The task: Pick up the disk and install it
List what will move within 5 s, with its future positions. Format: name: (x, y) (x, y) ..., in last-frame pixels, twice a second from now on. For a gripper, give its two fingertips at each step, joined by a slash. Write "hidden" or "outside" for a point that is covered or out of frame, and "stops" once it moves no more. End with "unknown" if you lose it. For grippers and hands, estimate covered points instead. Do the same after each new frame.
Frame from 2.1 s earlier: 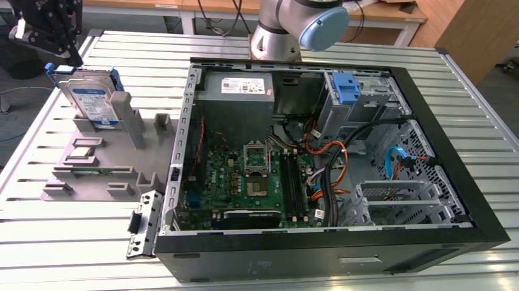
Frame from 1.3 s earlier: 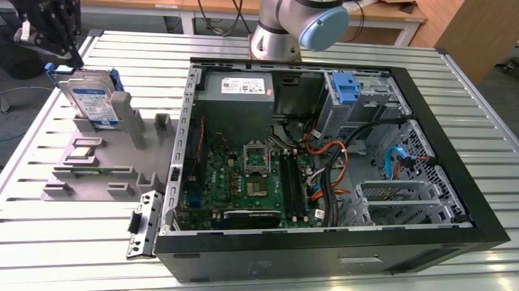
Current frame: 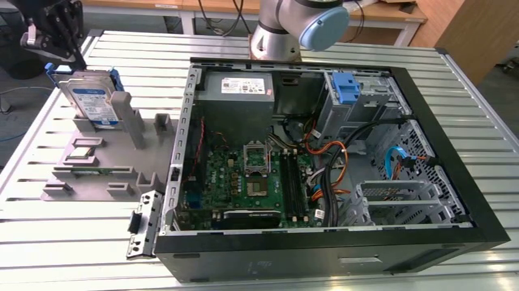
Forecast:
gripper: (78, 80)/(78, 80) (79, 81)/(79, 81) (81, 81)/(81, 81) (81, 81)/(81, 81) (81, 81)/(81, 81) (83, 78)/(79, 85) (84, 75)/(77, 88) (86, 70)/(73, 91) (86, 68)/(72, 91) (87, 69)/(73, 92) (88, 72)/(75, 95)

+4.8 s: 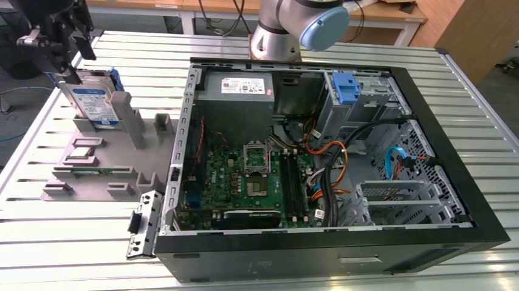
gripper: (88, 71)/(74, 94) (90, 74)/(76, 97) (92, 78)/(79, 101) (94, 81)/(81, 105) stops

